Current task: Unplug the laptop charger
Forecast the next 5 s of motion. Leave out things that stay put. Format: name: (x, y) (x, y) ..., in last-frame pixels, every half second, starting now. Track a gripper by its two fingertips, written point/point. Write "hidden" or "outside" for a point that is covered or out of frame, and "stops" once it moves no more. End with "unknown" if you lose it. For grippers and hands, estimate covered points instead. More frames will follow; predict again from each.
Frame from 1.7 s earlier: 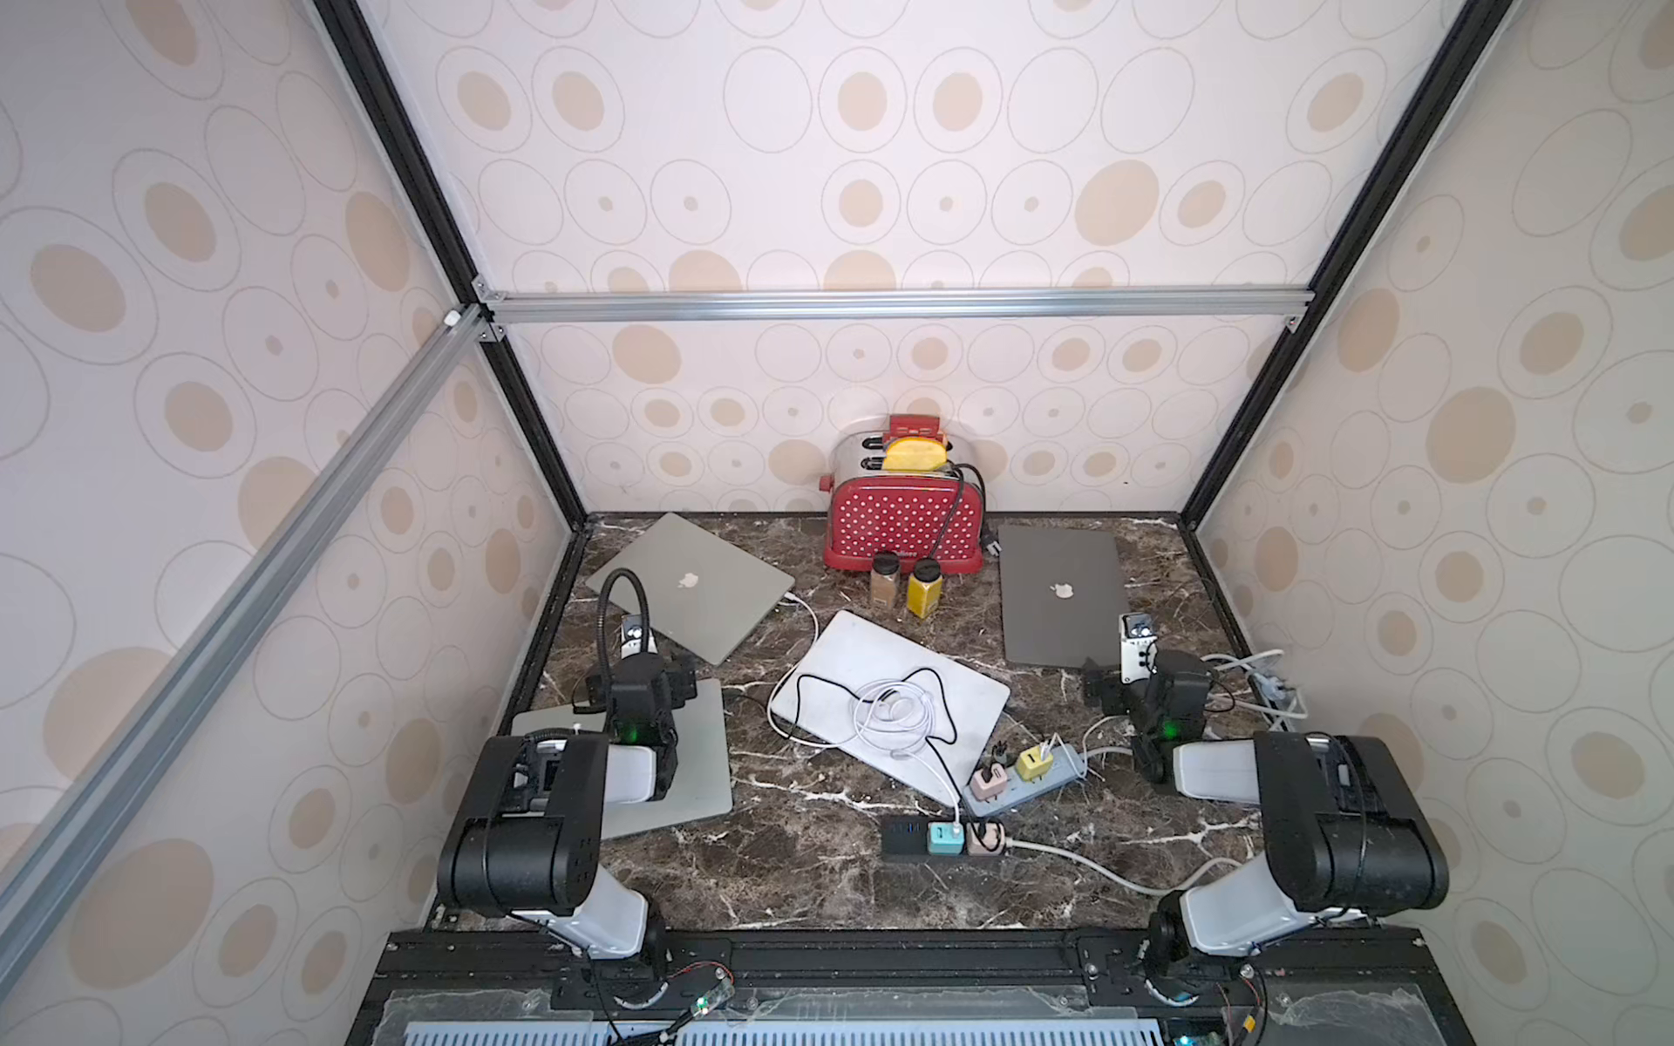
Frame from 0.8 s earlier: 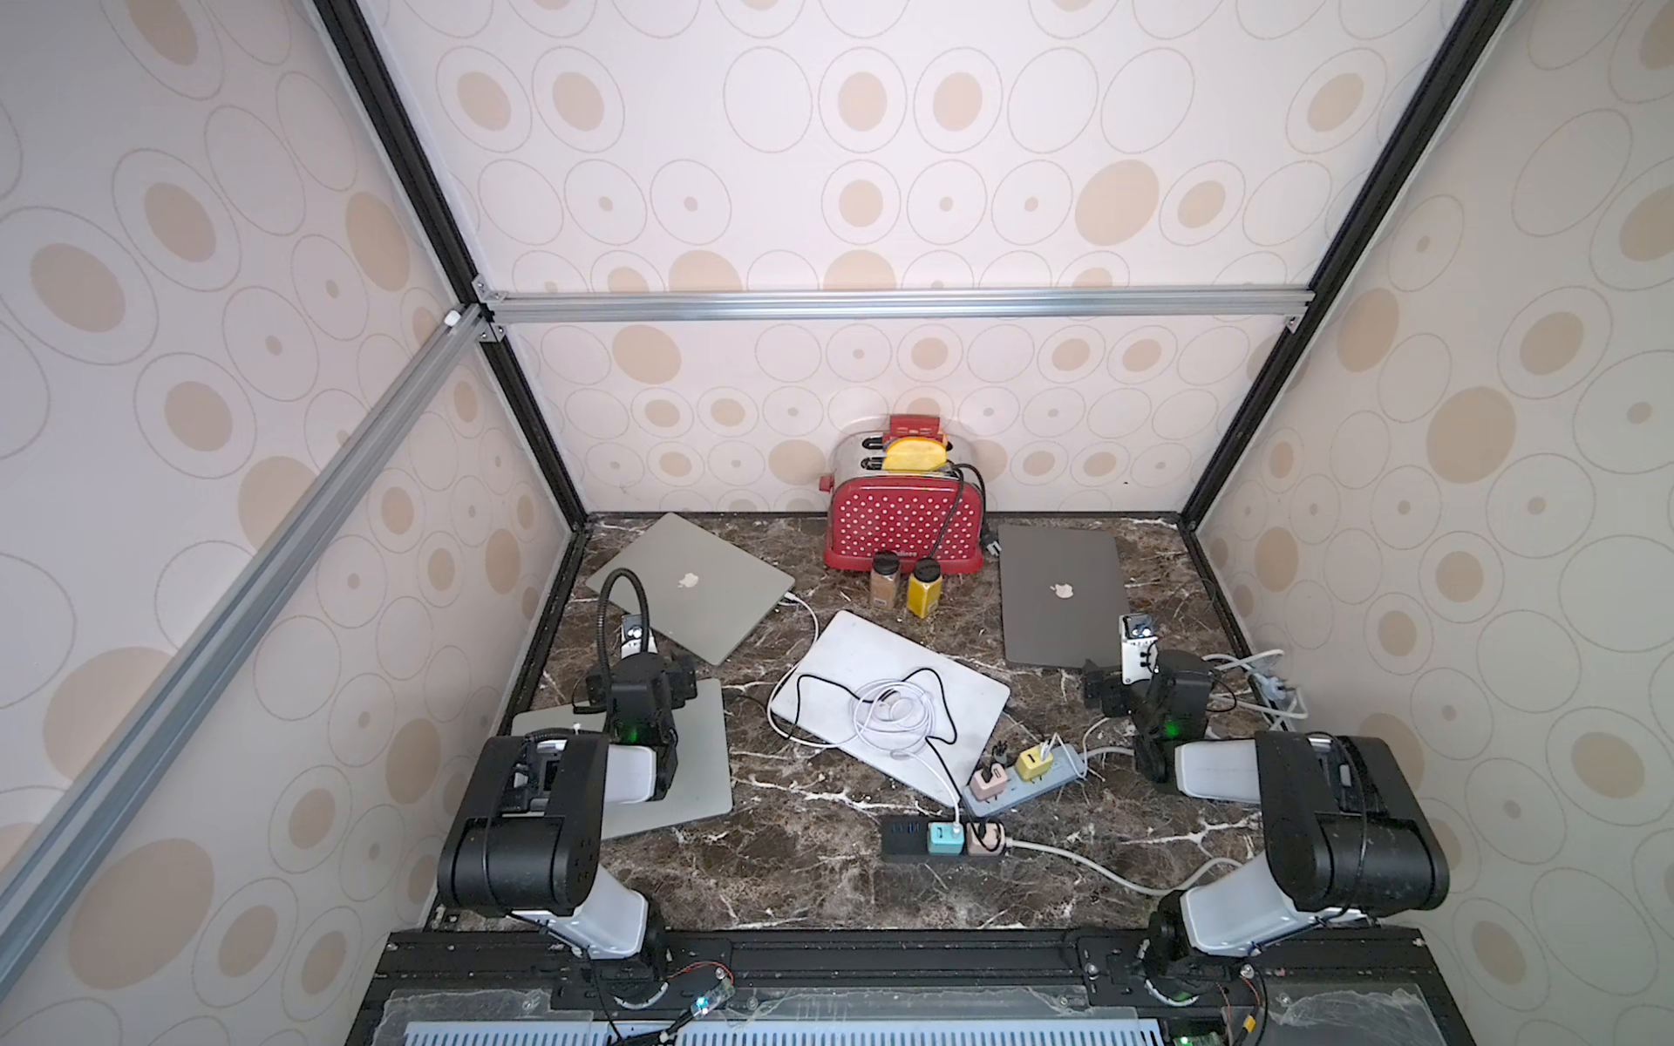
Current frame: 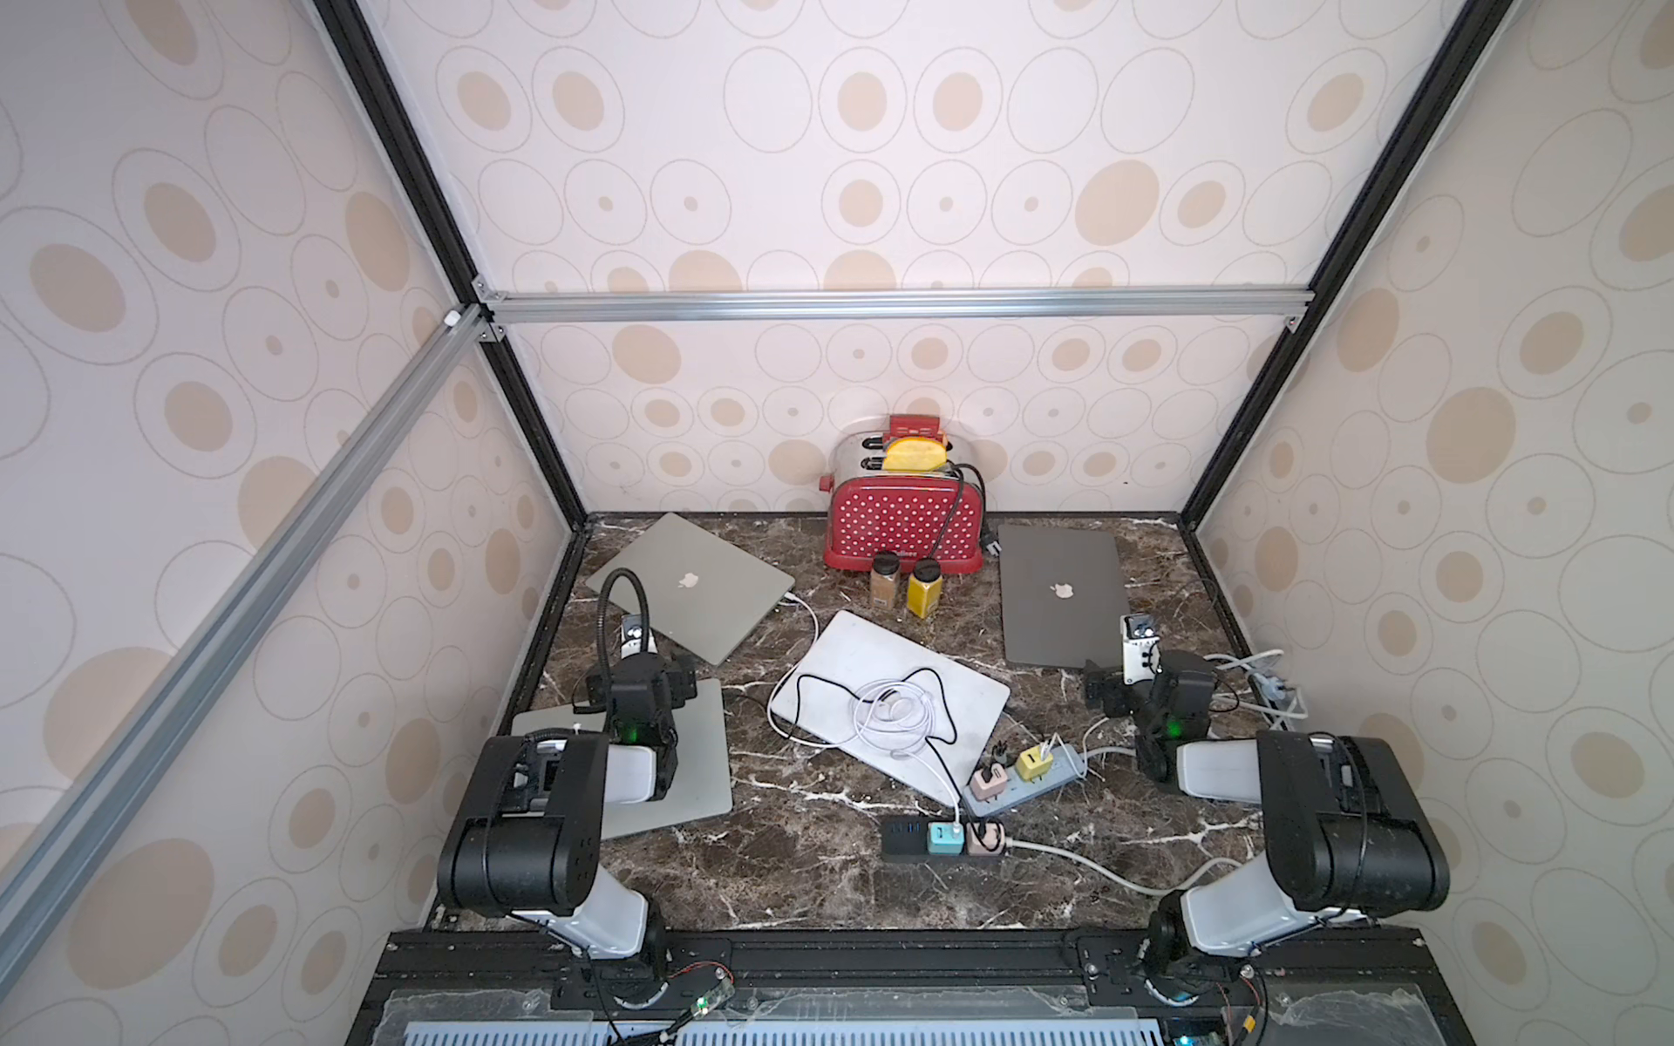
robot's left gripper: (610, 662)/(673, 650) (576, 575)/(645, 547) (642, 714)/(707, 688) (658, 779)/(721, 748) (661, 773)/(724, 744) (659, 805)/(721, 773) (661, 794)/(721, 760) (660, 785)/(719, 752) (661, 782)/(721, 750) (675, 770)/(737, 749) (680, 770)/(741, 747)
robot's right gripper: (1088, 660)/(1149, 658) (1067, 565)/(1132, 559) (866, 619)/(907, 587) (786, 658)/(816, 626) (758, 683)/(783, 649) (748, 705)/(770, 666) (744, 700)/(754, 680) (743, 702)/(747, 693) (744, 702)/(744, 702) (748, 701)/(748, 700) (776, 697)/(776, 697)

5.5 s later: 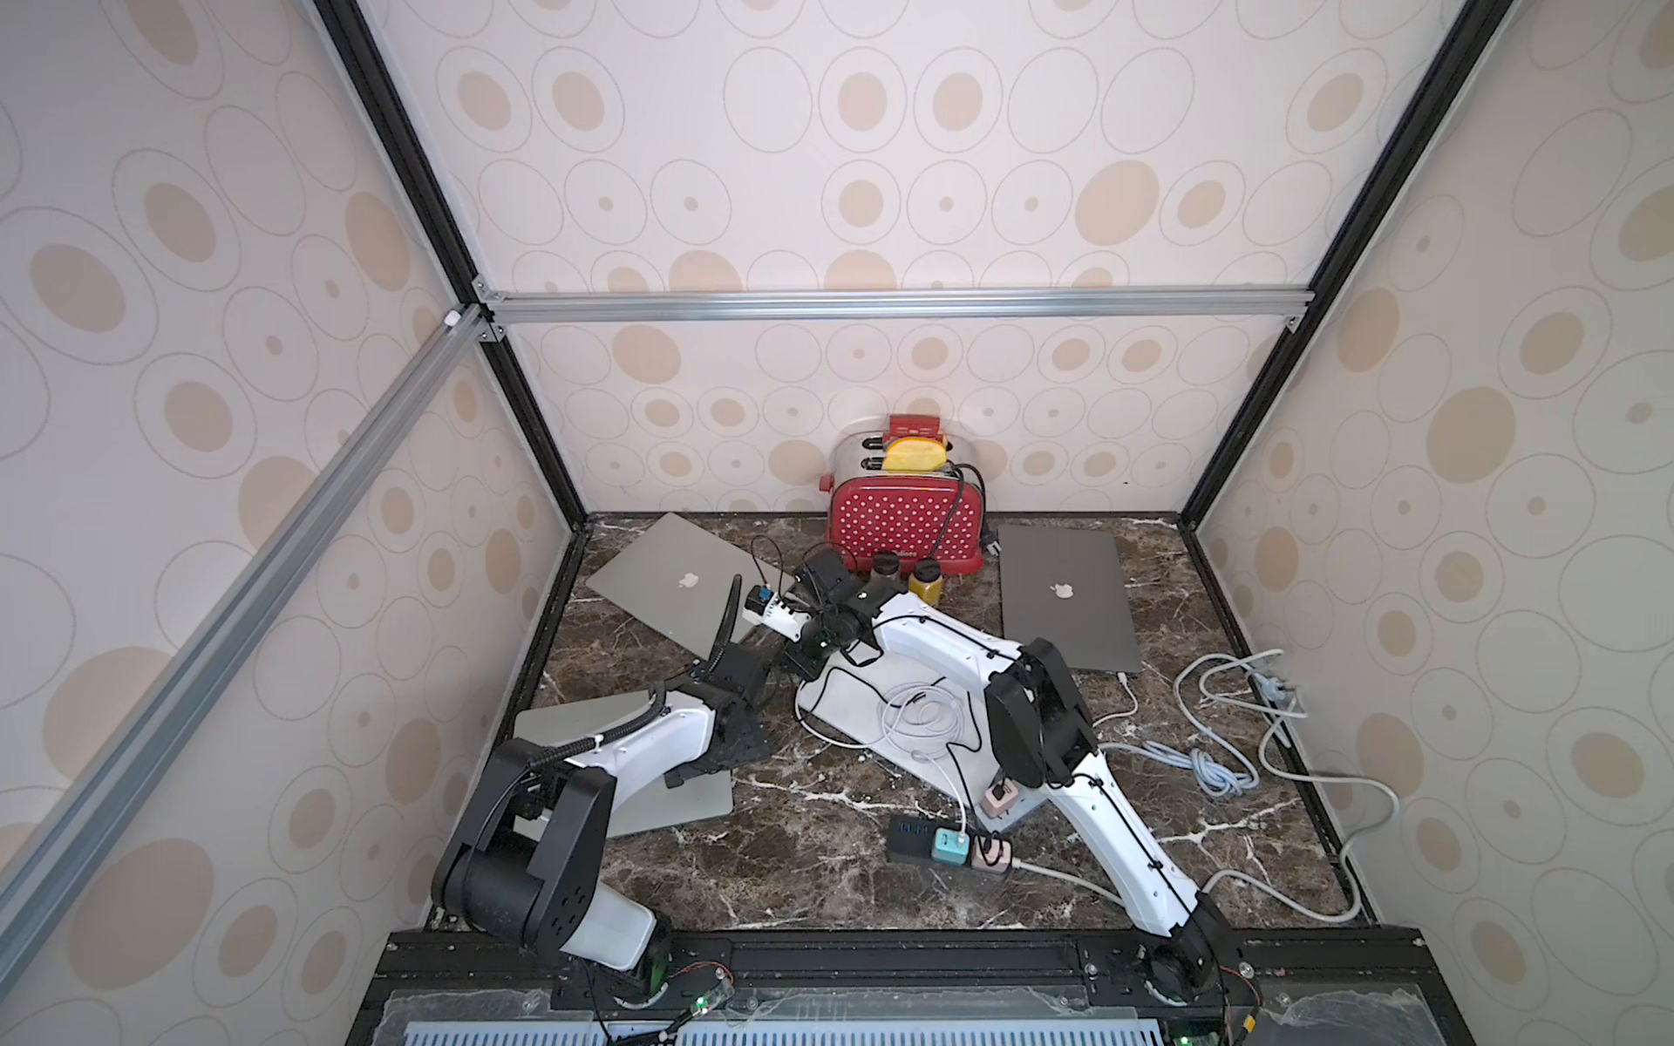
black power strip with chargers: (947, 845) (947, 845) (947, 845) (947, 845) (947, 845) (952, 845) (947, 839) (892, 810) (879, 803) stops
robot's left gripper: (689, 767)/(750, 746) (702, 756)/(766, 735) (784, 765)/(841, 751) (825, 818)/(878, 815) (858, 820)/(914, 823) (859, 817)/(909, 823) (878, 815)/(911, 819) (815, 780)/(845, 780) (787, 766)/(852, 766) (811, 819)/(872, 816) (829, 812)/(888, 807)
robot's right gripper: (775, 669)/(777, 666) (778, 654)/(797, 635) (907, 670)/(943, 648) (980, 820)/(1025, 807) (998, 848)/(1040, 835) (974, 844)/(1017, 825) (985, 821)/(1026, 806) (976, 801)/(1016, 781) (930, 786)/(967, 767) (920, 788)/(950, 770) (925, 812)/(955, 793)

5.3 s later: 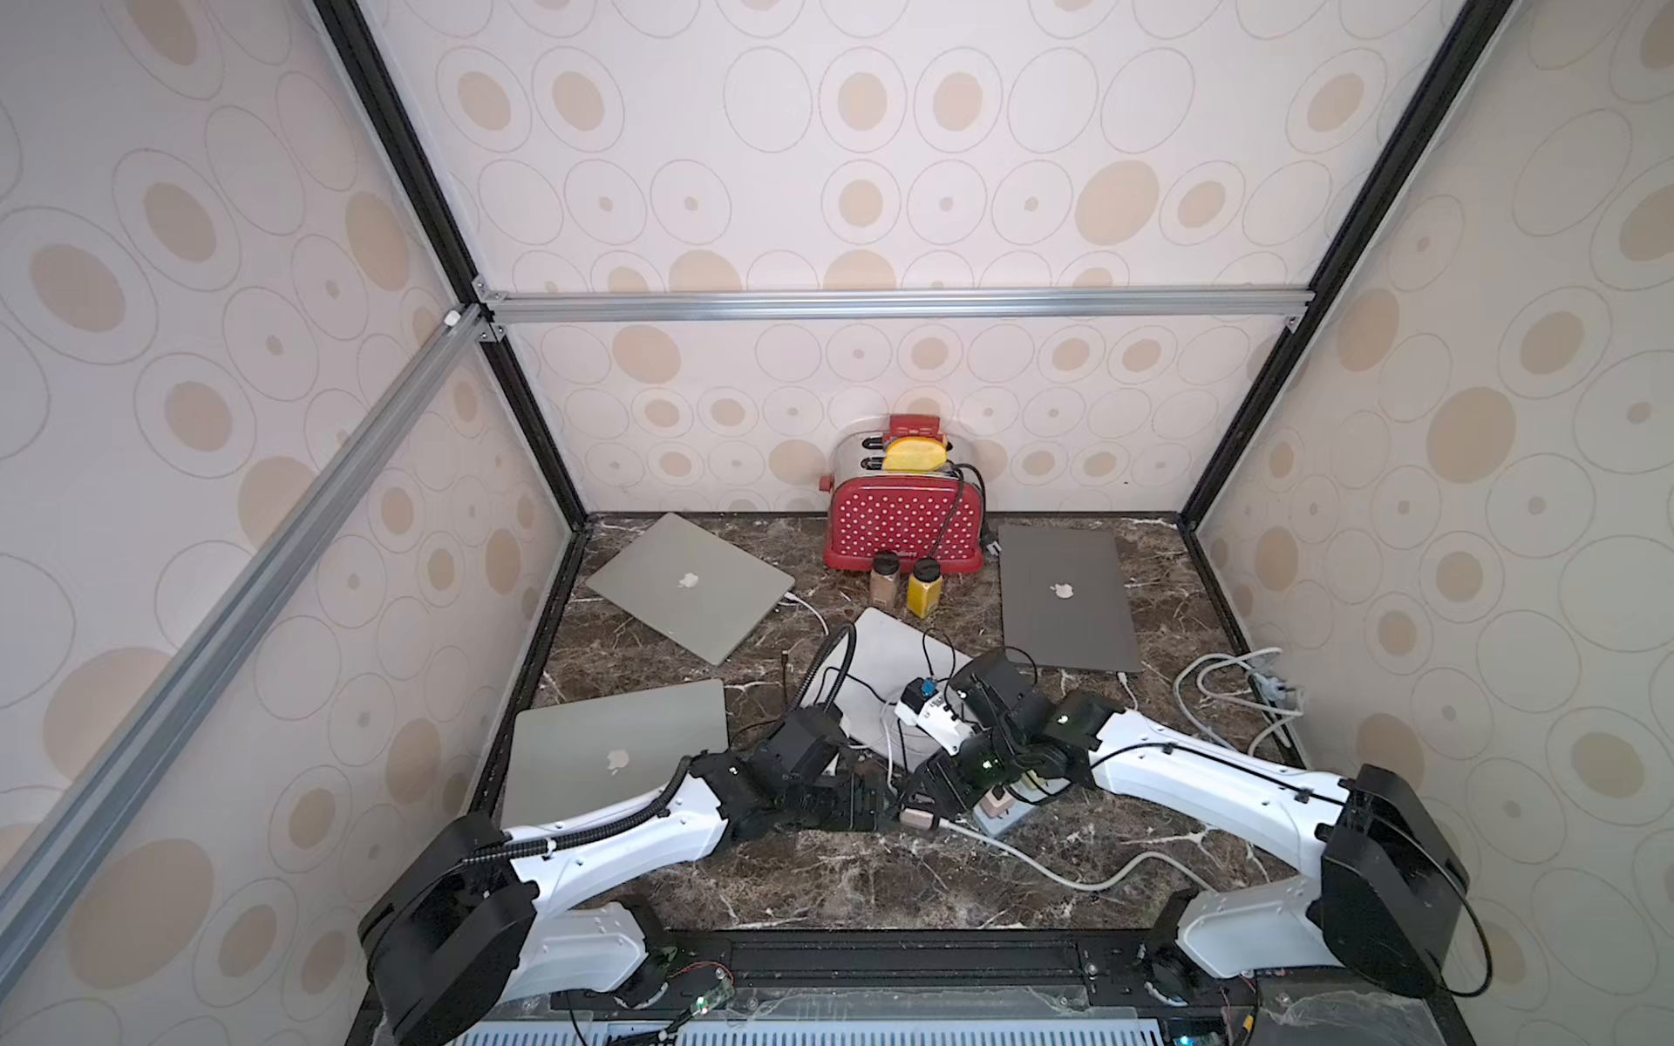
robot's left gripper: (838, 810)/(896, 806) (852, 805)/(908, 799) (832, 815)/(889, 808) (833, 821)/(889, 813) (862, 806)/(913, 795) (871, 804)/(920, 790) (876, 810)/(926, 796) (840, 808)/(889, 797) (817, 812)/(865, 800) (835, 811)/(884, 801) (851, 810)/(900, 799)
robot's right gripper: (906, 800)/(928, 785) (909, 787)/(918, 781) (911, 782)/(912, 781) (913, 779)/(914, 779) (917, 774)/(918, 774) (922, 768)/(922, 768) (927, 777)/(928, 777) (916, 777)/(917, 777) (894, 760)/(895, 760) (909, 766)/(911, 766) (909, 764)/(910, 764)

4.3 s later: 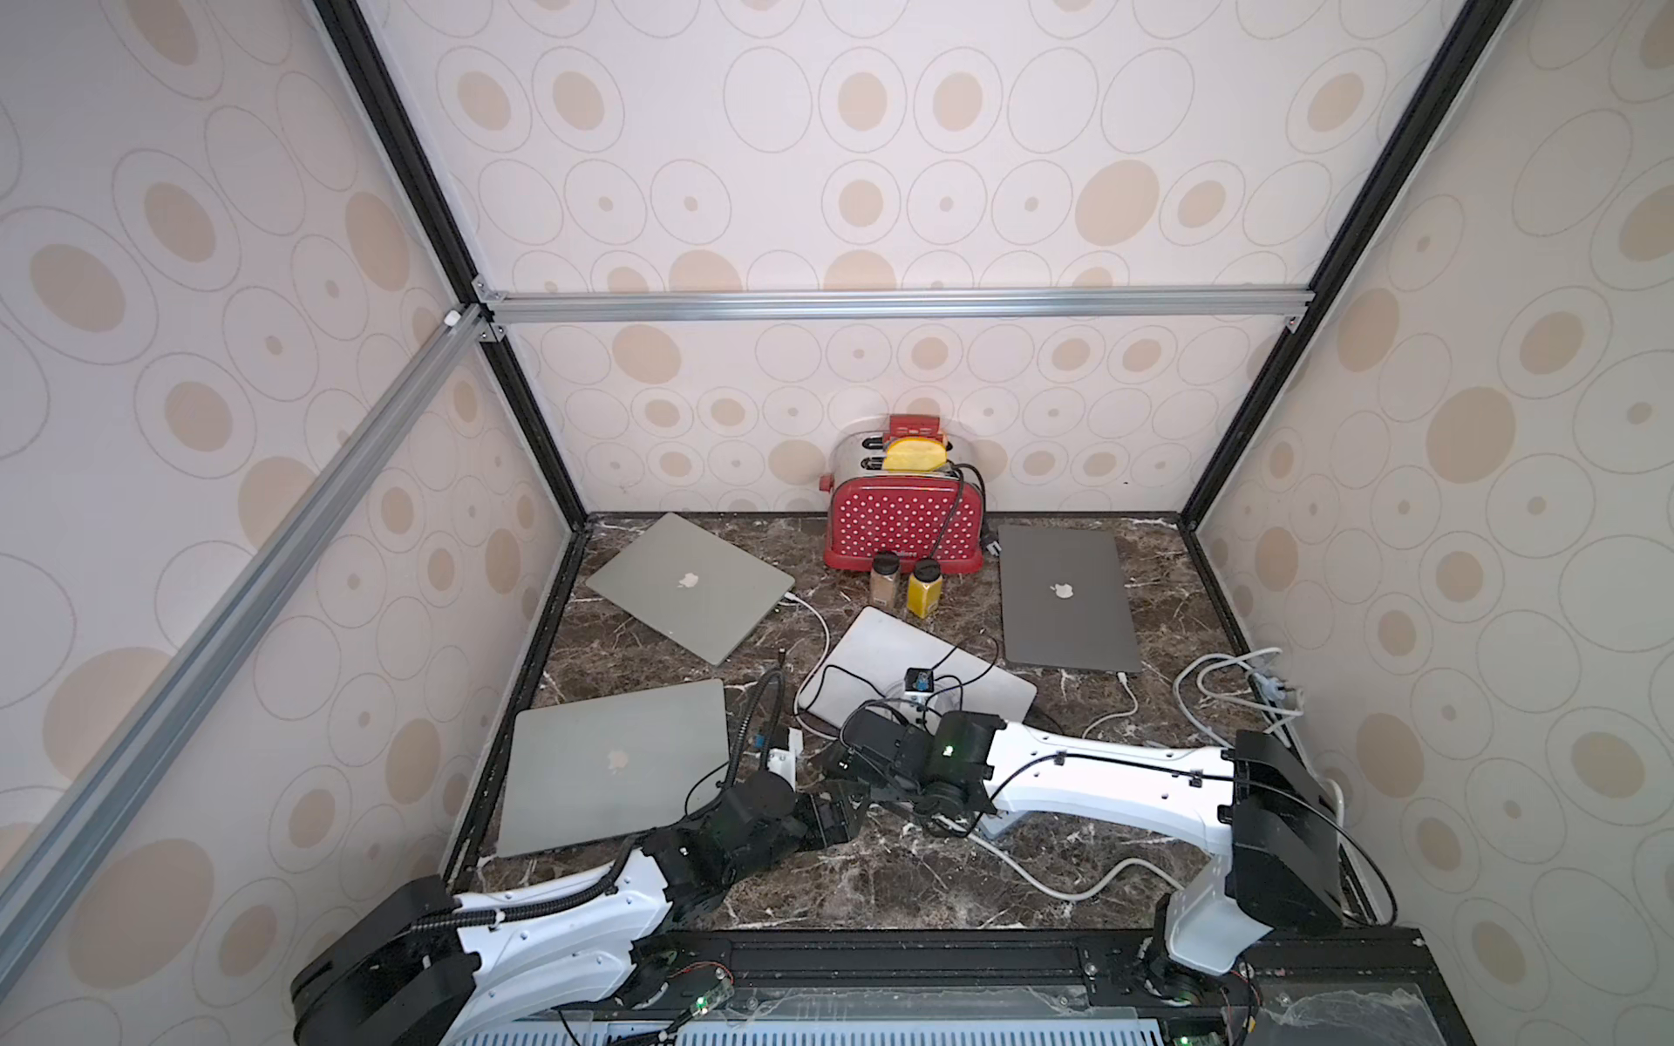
robot's left gripper: (824, 804)/(872, 792) (842, 814)/(891, 804) (868, 808)/(915, 798) (875, 800)/(918, 789) (875, 805)/(919, 792) (878, 807)/(920, 790) (890, 809)/(928, 787) (892, 813)/(927, 787) (895, 826)/(926, 793) (901, 839)/(932, 800) (923, 861)/(947, 817)

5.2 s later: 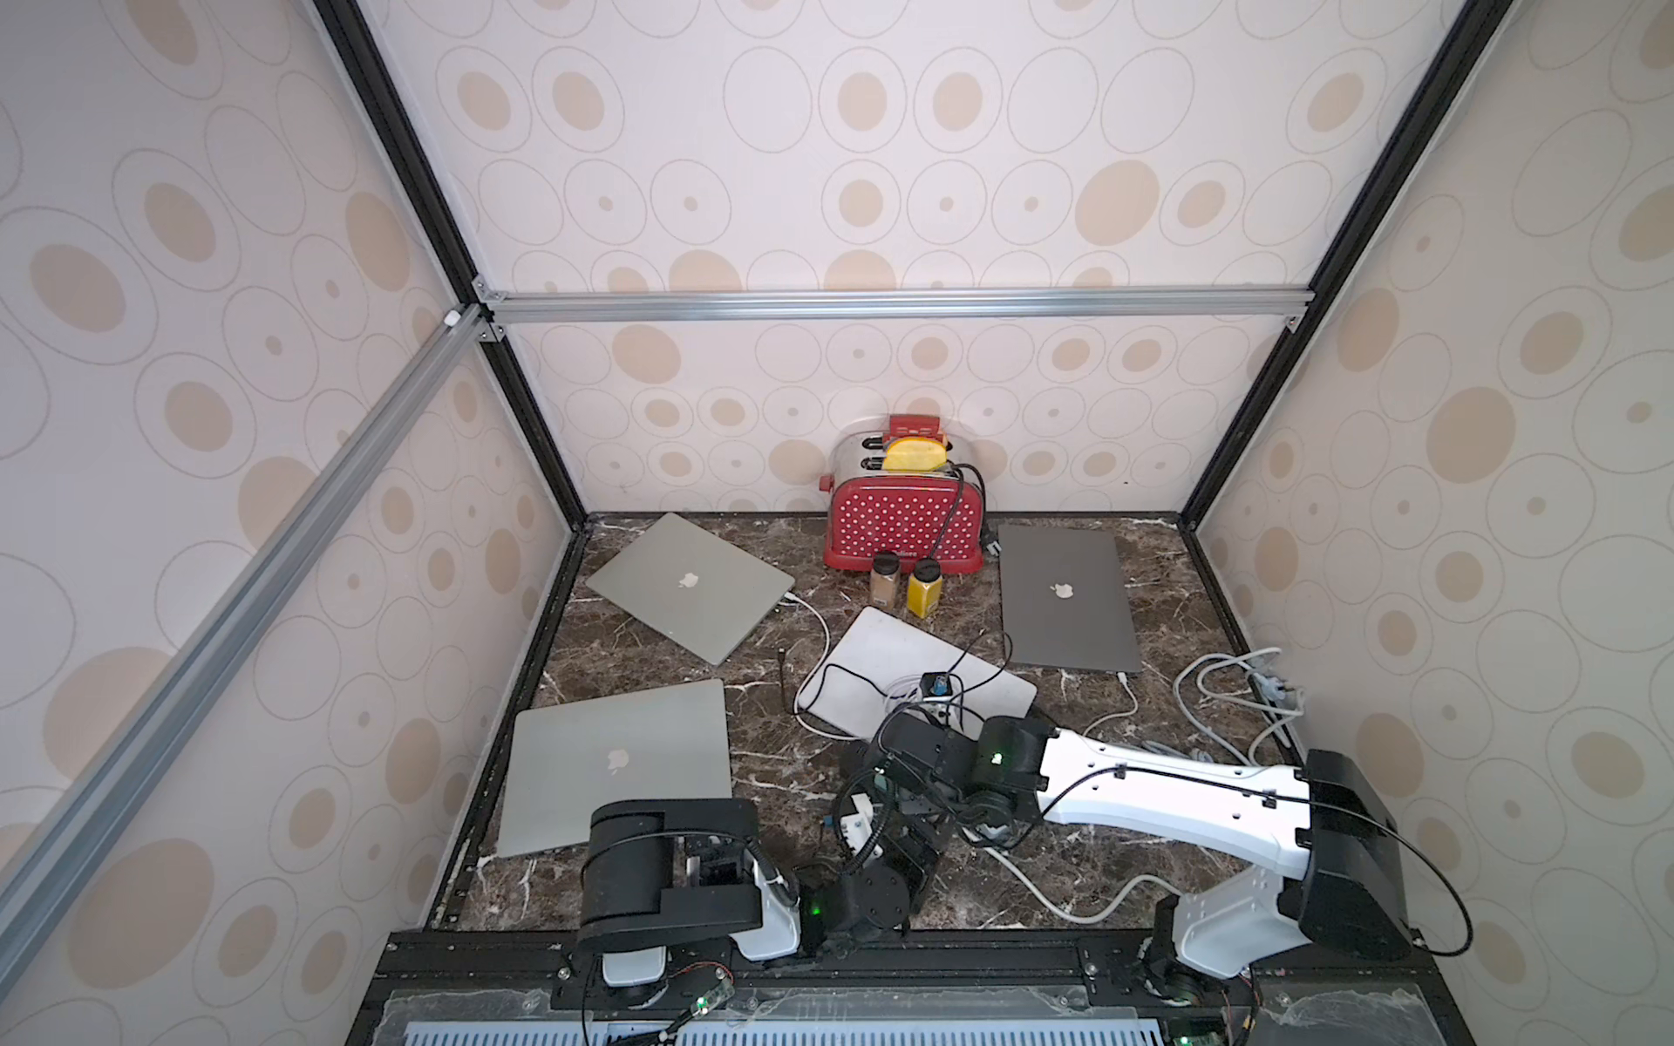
robot's left gripper: (931, 867)/(949, 822) (893, 860)/(918, 818) (835, 843)/(883, 820) (853, 837)/(898, 819) (852, 829)/(896, 811) (855, 827)/(898, 806) (859, 830)/(897, 802) (864, 827)/(901, 799) (803, 806)/(852, 795) (755, 803)/(812, 794) (821, 744)/(879, 732)
robot's right gripper: (926, 774)/(927, 774) (927, 774)/(928, 774) (917, 780)/(918, 780) (905, 785)/(906, 785) (898, 783)/(899, 783) (890, 786)/(891, 786) (899, 773)/(900, 773) (930, 761)/(932, 761) (1068, 667)/(1068, 667) (1017, 652)/(1017, 652) (1006, 650)/(1011, 650)

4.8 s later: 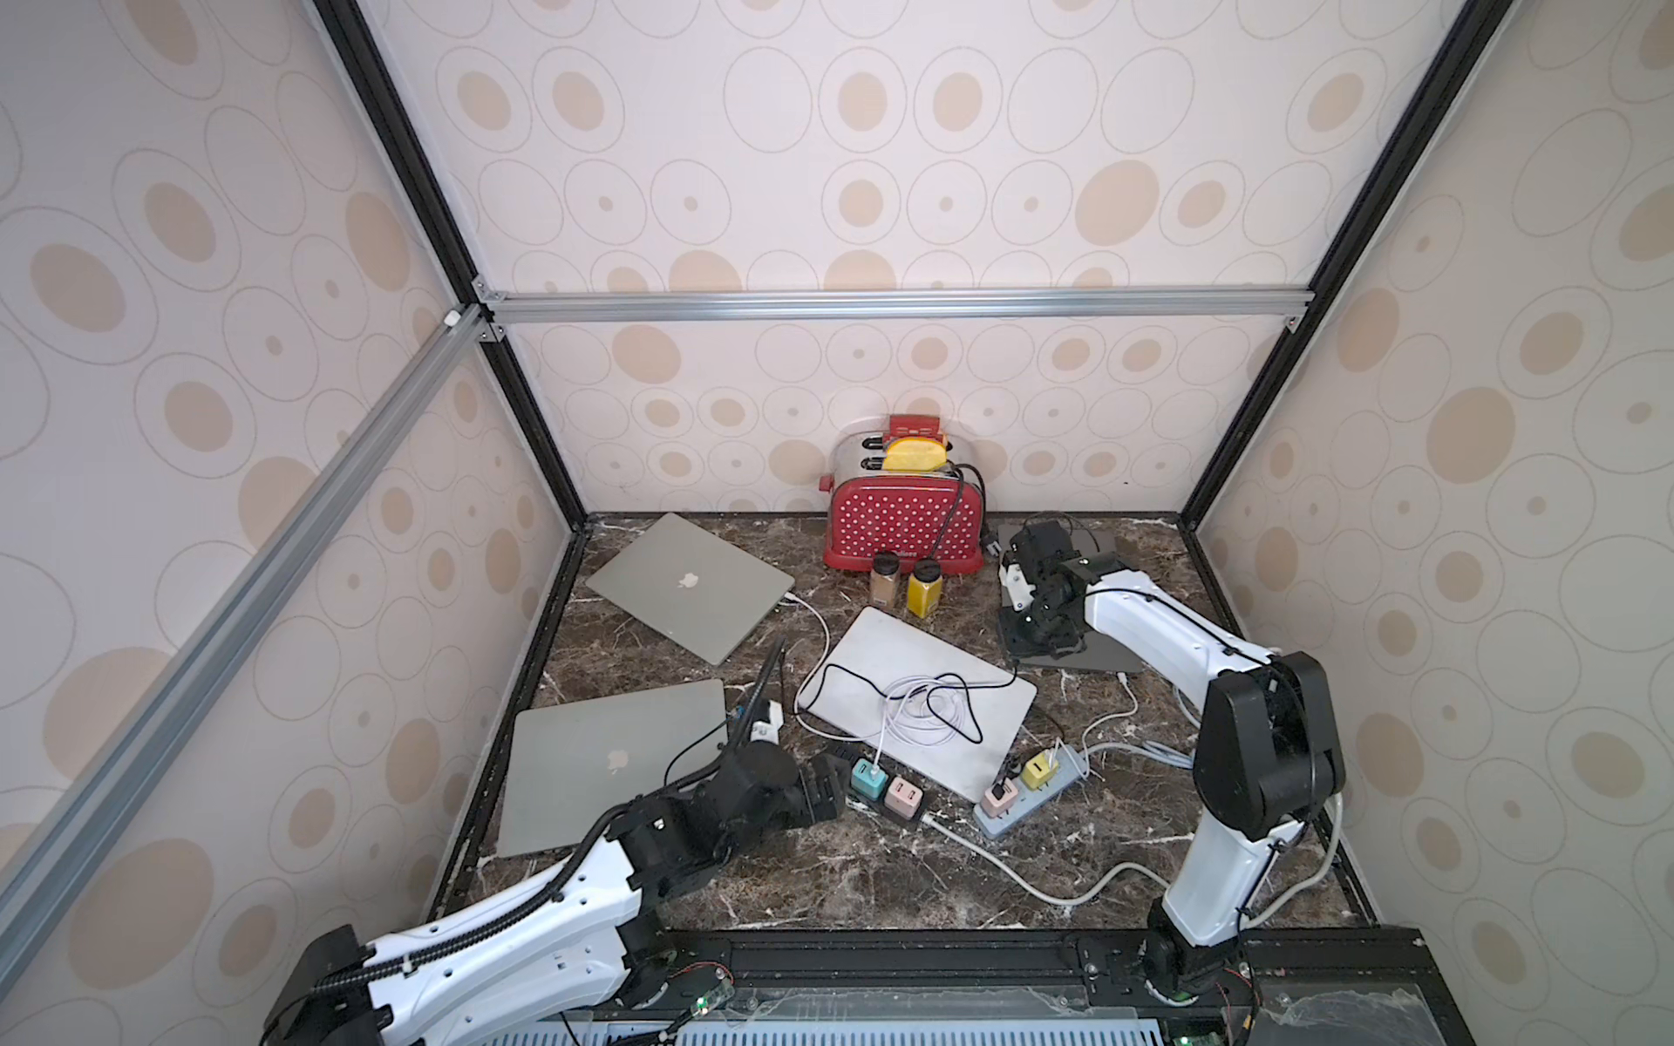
robot's left gripper: (788, 780)/(847, 766) (805, 750)/(865, 738) (785, 771)/(844, 758) (790, 784)/(849, 773) (796, 779)/(854, 768) (798, 775)/(856, 765) (797, 774)/(856, 765) (798, 773)/(857, 765) (804, 769)/(861, 762) (812, 771)/(864, 764) (836, 770)/(876, 763)
robot's right gripper: (1009, 649)/(1012, 649) (1006, 652)/(1020, 651) (953, 687)/(974, 677) (892, 795)/(912, 777) (892, 794)/(911, 776) (895, 803)/(909, 788) (904, 804)/(914, 792) (909, 805)/(919, 793) (901, 806)/(911, 793) (905, 803)/(915, 789) (917, 798)/(928, 786)

